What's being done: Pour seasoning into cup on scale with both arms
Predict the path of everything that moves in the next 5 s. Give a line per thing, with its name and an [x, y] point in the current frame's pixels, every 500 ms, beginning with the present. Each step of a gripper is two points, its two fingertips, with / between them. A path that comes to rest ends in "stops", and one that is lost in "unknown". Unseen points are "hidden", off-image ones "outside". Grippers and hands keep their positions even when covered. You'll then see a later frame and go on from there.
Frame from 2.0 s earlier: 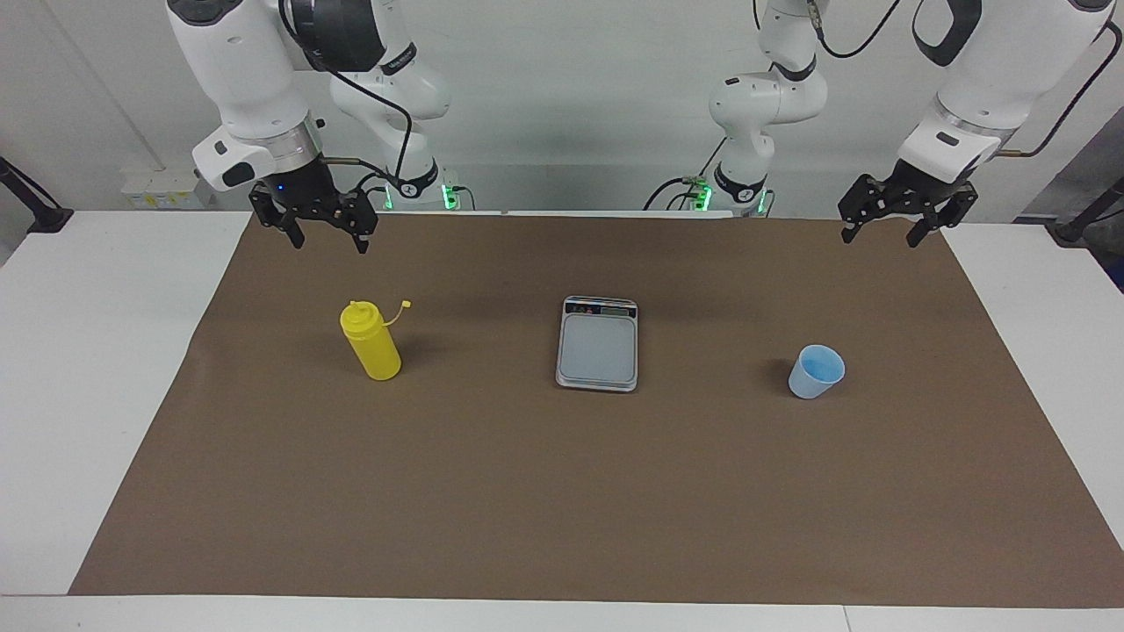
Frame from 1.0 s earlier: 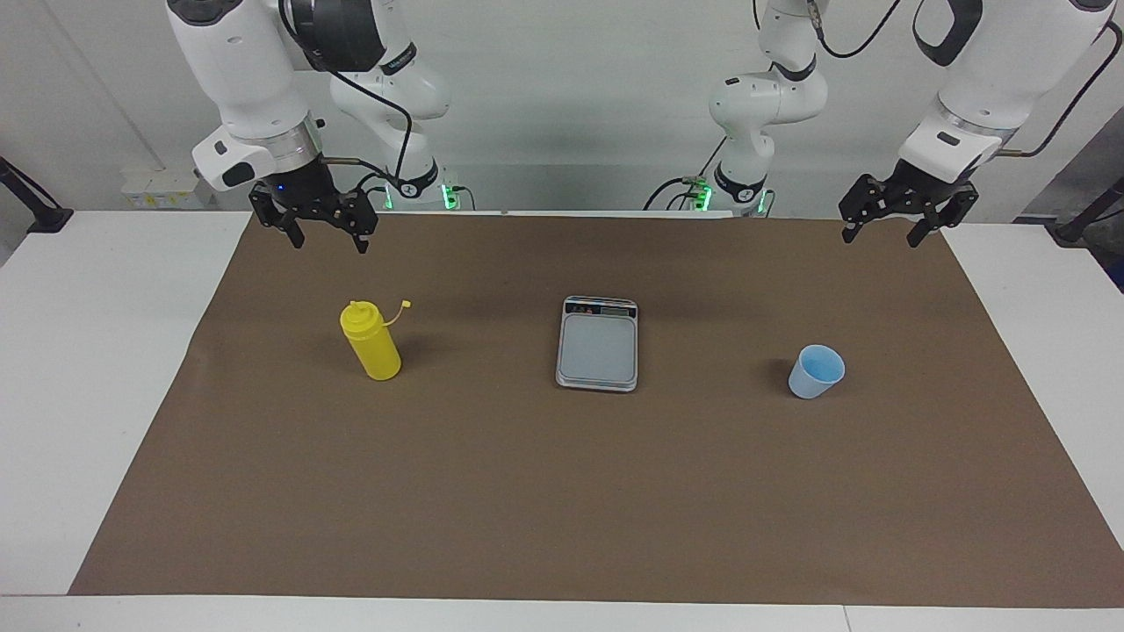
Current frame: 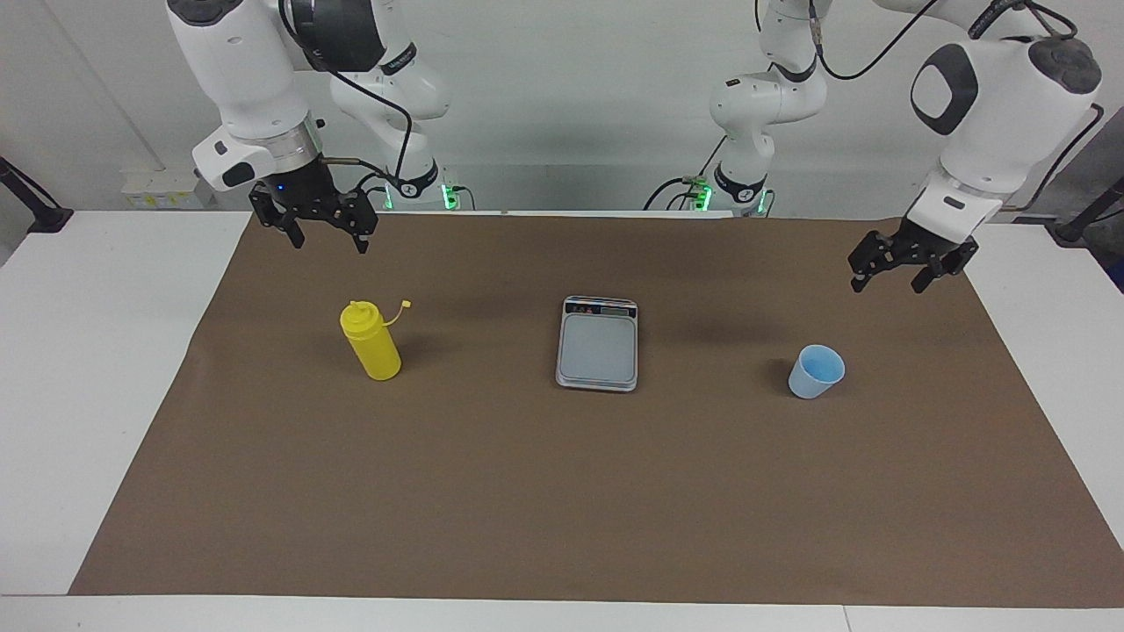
blue plastic cup: [815, 370] [815, 370] [815, 370] [816, 371] [811, 366] [789, 344] [705, 331] [617, 324] [604, 328] stops
robot's left gripper: [862, 290]/[918, 289] [840, 343]/[888, 336] [829, 366]/[871, 355] [824, 376]/[847, 369] [841, 375]/[842, 374] [822, 348]/[824, 348] [702, 336]/[704, 335] [631, 329]/[633, 329] [615, 336]/[617, 336] [604, 339]/[630, 336] [671, 341]/[724, 334]
robot's right gripper: [302, 243]/[362, 249] [302, 243]/[362, 249] [302, 243]/[362, 249] [302, 243]/[362, 249] [302, 243]/[362, 249] [302, 243]/[362, 249] [299, 243]/[358, 249] [299, 243]/[358, 249] [298, 243]/[357, 249] [300, 248]/[354, 259] [284, 274]/[325, 298]

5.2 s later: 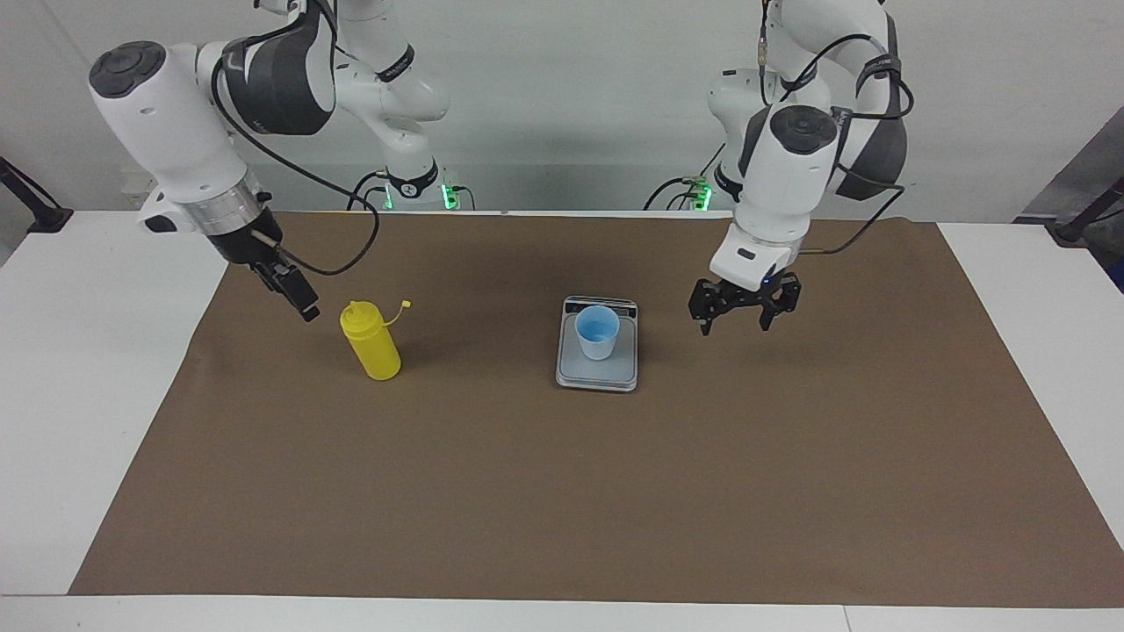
yellow squeeze bottle: [371, 341] [371, 341] [371, 341] [371, 341] [380, 340] [413, 339] [452, 349] [487, 378] [535, 386] [542, 385] [544, 385]
robot's left gripper: [706, 334]/[761, 328] [816, 303]/[875, 300] [870, 255]/[935, 256] [861, 255]/[926, 257] stops
robot's right gripper: [278, 287]/[312, 315] [294, 323]/[314, 359] [324, 336]/[336, 376] [355, 334]/[362, 375] [385, 331]/[389, 359] [431, 333]/[429, 362] [453, 349]/[449, 378] [499, 386]/[502, 409] [532, 391]/[548, 404] stops

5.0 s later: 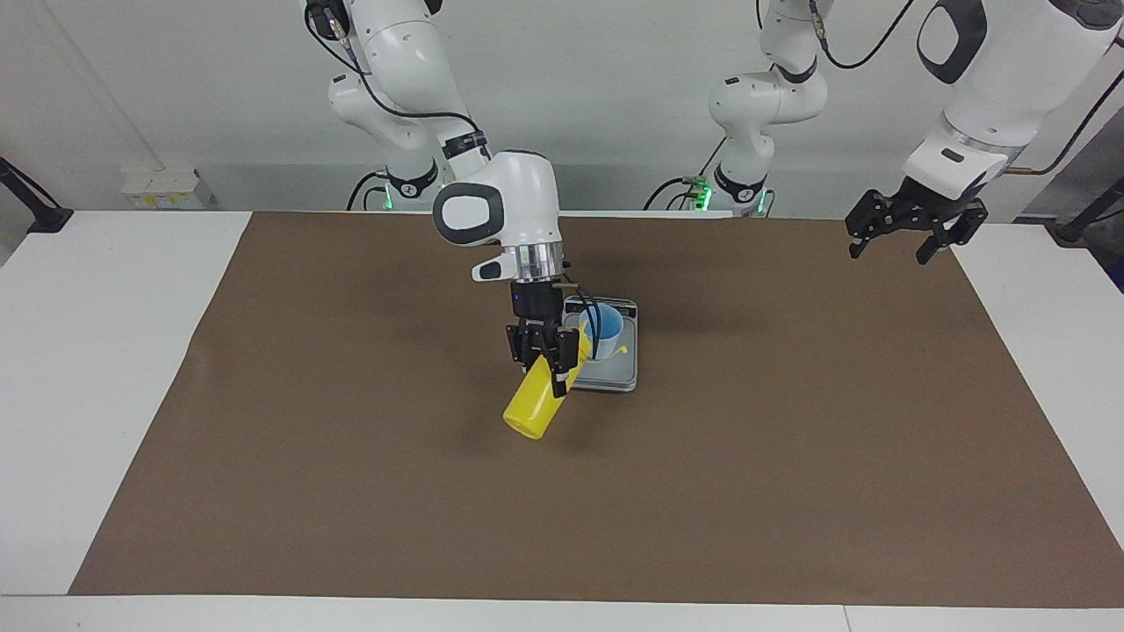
yellow squeeze bottle: [544, 384] [543, 384] [539, 383] [550, 381] [549, 378] [547, 372] [535, 371] [503, 369] [416, 355] [361, 346] [334, 344]
robot's right gripper: [532, 393]/[554, 398] [537, 385]/[560, 389] [535, 387]/[562, 389] [540, 386]/[567, 387] [544, 383]/[564, 387] [539, 377]/[543, 386] [528, 375]/[515, 391] [483, 367]/[470, 391] [423, 351]/[413, 380] [373, 344]/[364, 371] [338, 344]/[331, 369]

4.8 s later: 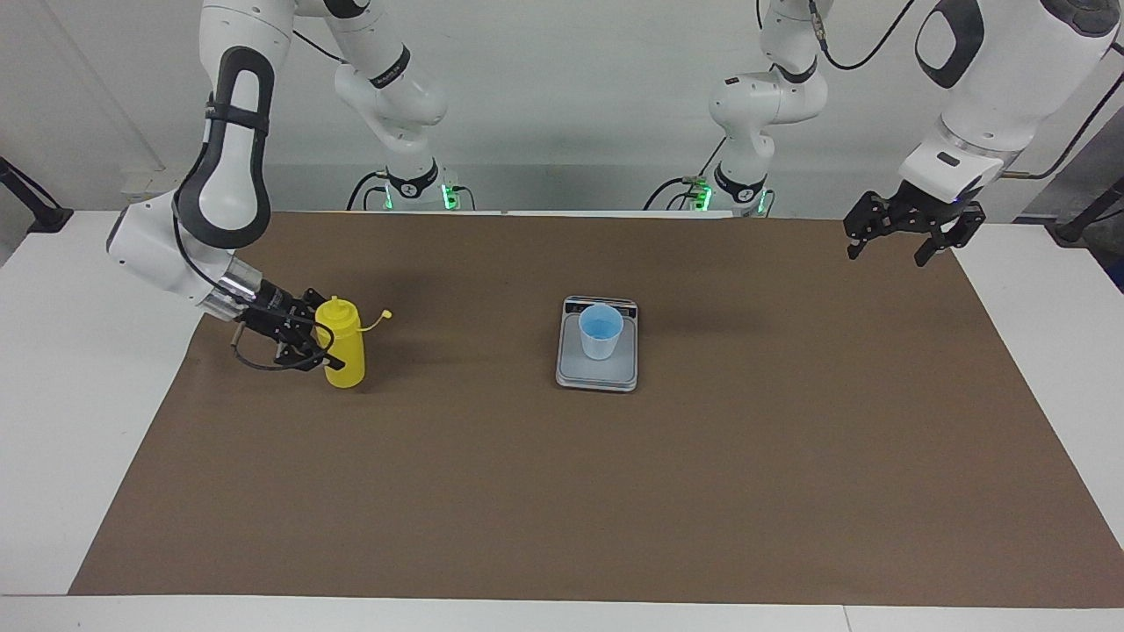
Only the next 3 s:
yellow squeeze bottle: [341, 342] [323, 348] [302, 358] stops
robot's right gripper: [347, 340]/[339, 366] [326, 346]/[316, 371] [280, 341]/[268, 377] [243, 325]/[260, 353] [261, 316]/[298, 334] [299, 299]/[350, 310] [319, 259]/[378, 268]

